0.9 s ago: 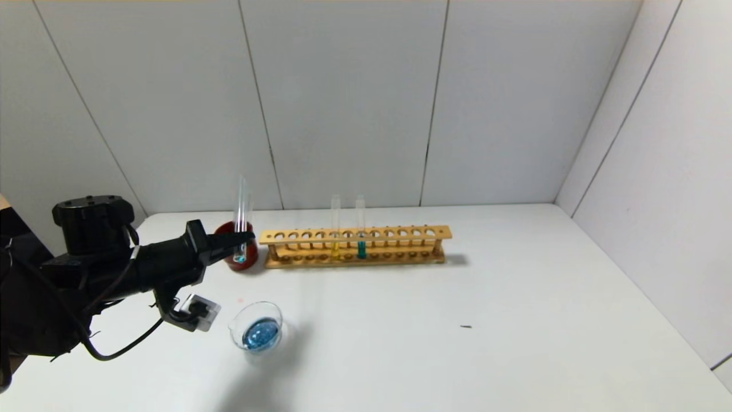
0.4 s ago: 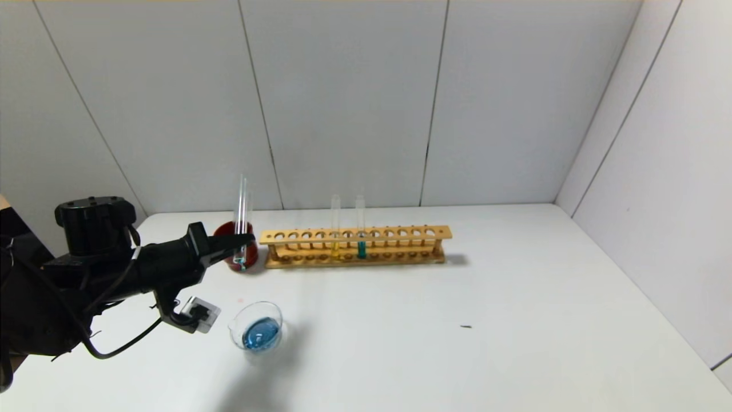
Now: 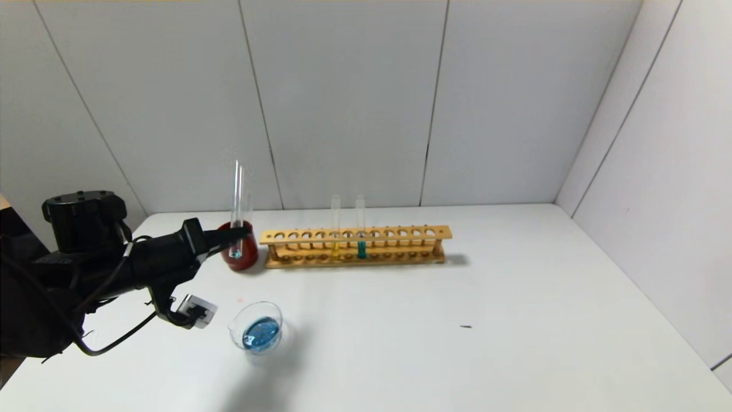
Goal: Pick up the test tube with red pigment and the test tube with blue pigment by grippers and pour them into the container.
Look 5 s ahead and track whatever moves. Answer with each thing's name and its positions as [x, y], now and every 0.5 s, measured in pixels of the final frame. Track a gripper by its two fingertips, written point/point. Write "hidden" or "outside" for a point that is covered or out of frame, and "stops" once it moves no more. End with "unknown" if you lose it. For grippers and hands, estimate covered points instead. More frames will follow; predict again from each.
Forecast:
clear test tube with blue pigment: [237, 207] [233, 198] [232, 190] [224, 188] [173, 125] hidden [209, 175] [218, 194] [227, 213] [233, 221] [239, 225]
robot's left gripper: [247, 236]/[245, 240] [240, 231]/[237, 234] [243, 224]/[240, 226] [240, 224]/[237, 227] [208, 144]/[208, 153] [187, 154]/[194, 161] [206, 151]/[214, 153] [219, 169]/[227, 171] [227, 195]/[234, 196] [225, 193]/[238, 196] [212, 187]/[252, 196]

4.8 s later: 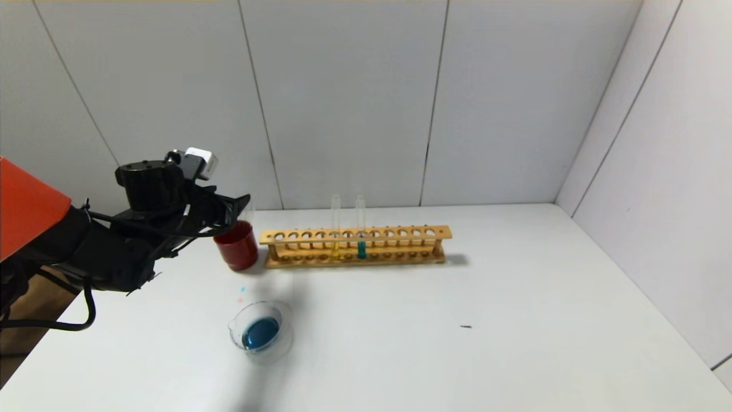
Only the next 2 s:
robot's left gripper: [218, 191]/[249, 198] [197, 167]/[245, 178] [74, 172]/[153, 197] outside/[44, 385] outside

